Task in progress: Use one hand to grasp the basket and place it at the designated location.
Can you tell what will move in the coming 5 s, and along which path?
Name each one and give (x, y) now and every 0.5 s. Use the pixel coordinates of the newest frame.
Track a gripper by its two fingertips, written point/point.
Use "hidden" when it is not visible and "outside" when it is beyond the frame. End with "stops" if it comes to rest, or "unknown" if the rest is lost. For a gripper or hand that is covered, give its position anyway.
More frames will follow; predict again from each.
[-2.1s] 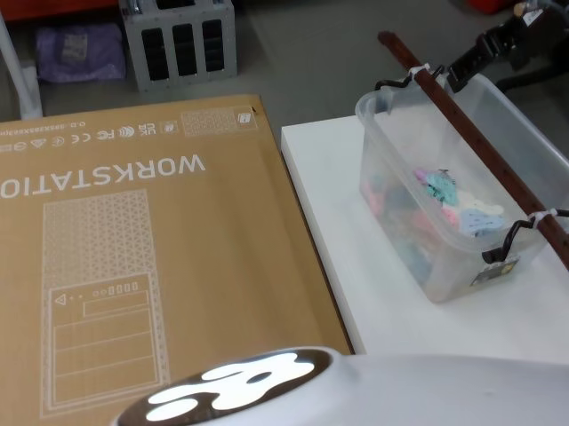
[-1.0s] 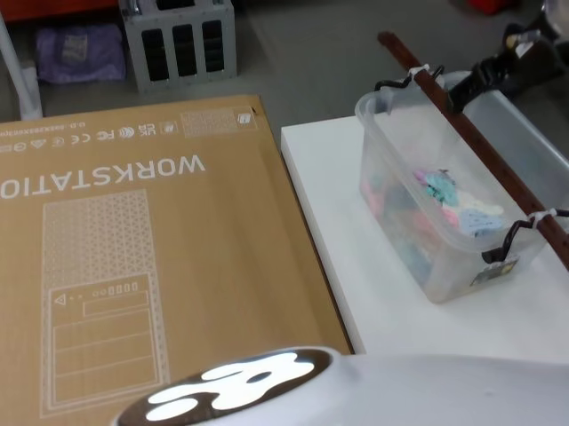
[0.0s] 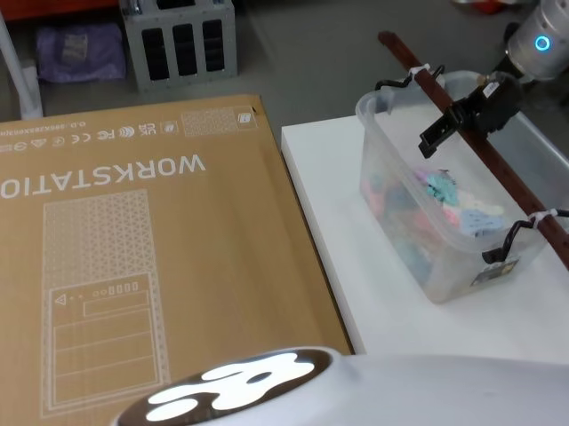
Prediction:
clear plastic basket with wooden handle: (464, 182) (464, 182) (464, 182) (464, 182) (464, 182) (461, 183) (459, 177) (460, 155) (461, 131) (449, 118) (421, 103)
black robot gripper: (426, 151)/(479, 138) (427, 154)/(480, 141) (429, 155)/(481, 142) (431, 155)/(479, 144) (432, 154)/(474, 145) (441, 152)/(464, 146) (446, 145)/(463, 141) (451, 122)/(468, 118) (455, 95)/(472, 92) (441, 78)/(459, 75) (404, 59)/(421, 55)

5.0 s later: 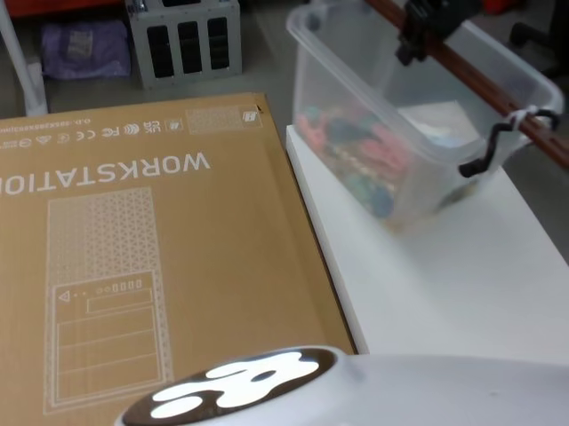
clear plastic basket with wooden handle: (421, 103) (328, 102) (255, 121) (216, 143) (200, 153) (184, 172) (167, 205) (188, 213) (199, 228) (203, 249) (210, 262)
black robot gripper: (404, 59)/(421, 55) (320, 62)/(334, 55) (252, 84)/(263, 73) (214, 109)/(221, 96) (197, 123)/(202, 110) (180, 146)/(183, 131) (164, 180)/(164, 165) (182, 188)/(182, 172) (192, 201)/(192, 185) (196, 222)/(196, 206) (203, 234)/(203, 218)

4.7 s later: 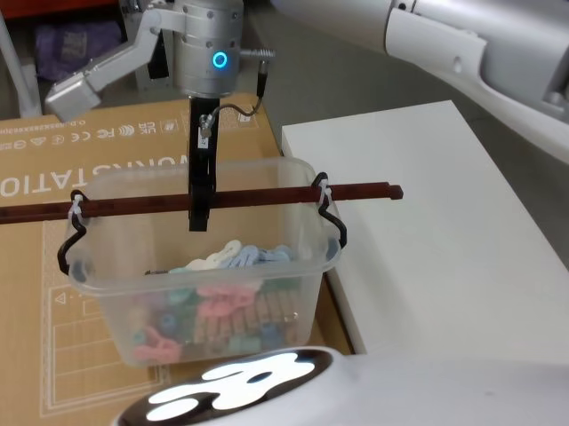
clear plastic basket with wooden handle: (205, 257) (213, 264) (211, 257) (204, 262) (206, 268) (207, 274) (207, 277) stops
black robot gripper: (198, 230)/(198, 214) (205, 237)/(205, 220) (200, 235)/(199, 219) (195, 244)/(192, 228) (198, 250)/(195, 234) (200, 256)/(197, 238) (201, 262)/(197, 236) (203, 269)/(195, 229) (206, 269)/(197, 223) (217, 248)/(210, 204) (221, 185)/(216, 138)

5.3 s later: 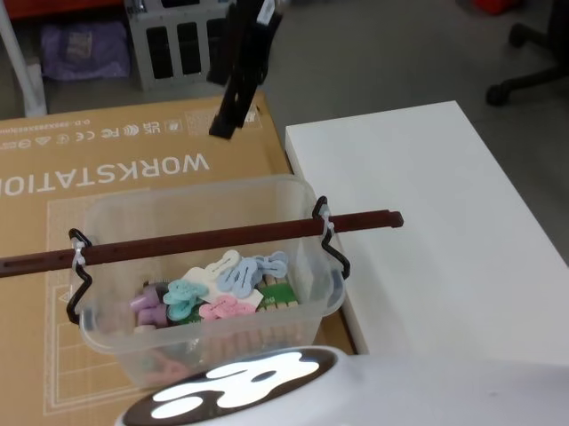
black robot gripper: (220, 136)/(216, 82) (220, 126)/(216, 70) (219, 130)/(215, 74) (207, 179)/(203, 127) (201, 217)/(196, 168) (207, 240)/(200, 193) (214, 248)/(206, 203) (216, 258)/(208, 214) (215, 269)/(208, 227) (217, 273)/(210, 229) (217, 276)/(210, 230)

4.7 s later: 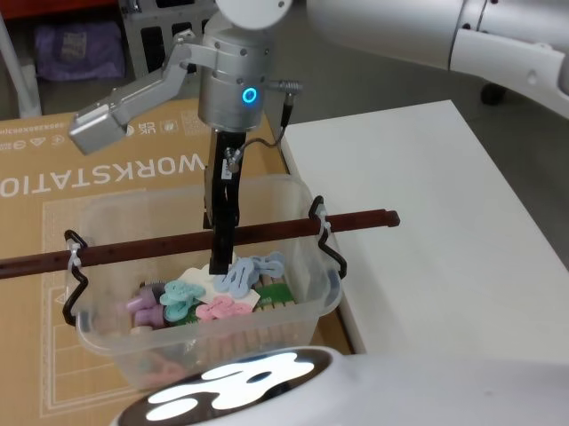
clear plastic basket with wooden handle: (207, 280) (207, 280) (207, 280) (207, 280) (207, 280) (207, 280) (210, 270) (220, 230) (228, 190) (246, 159) (270, 132)
black robot gripper: (219, 273)/(212, 228) (216, 278)/(209, 232) (212, 282)/(204, 235) (205, 284)/(196, 235) (202, 282)/(193, 238) (200, 273)/(195, 247) (204, 254)/(202, 239) (215, 214)/(213, 199) (224, 173)/(223, 159) (244, 140)/(245, 127) (270, 113)/(275, 100)

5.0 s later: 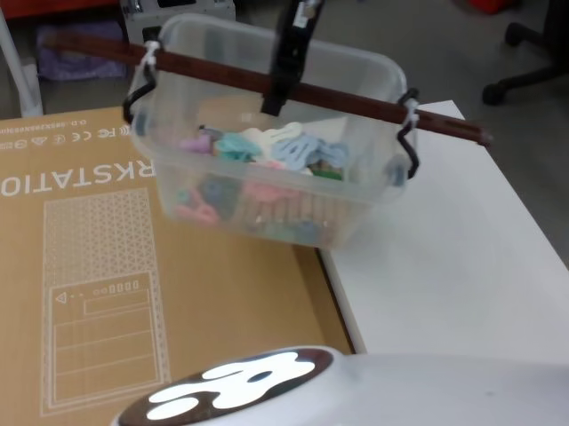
clear plastic basket with wooden handle: (270, 132) (322, 126) (365, 118) (391, 116) (427, 118) (451, 142) (467, 153) (472, 162) (472, 174) (473, 191) (478, 204)
black robot gripper: (270, 113)/(275, 100) (319, 107)/(326, 95) (360, 99)/(369, 87) (385, 96)/(396, 85) (415, 94)/(429, 85) (437, 114)/(453, 106) (460, 121)/(475, 115) (467, 128)/(483, 123) (466, 138)/(482, 136) (465, 155)/(483, 154) (467, 170)/(485, 167)

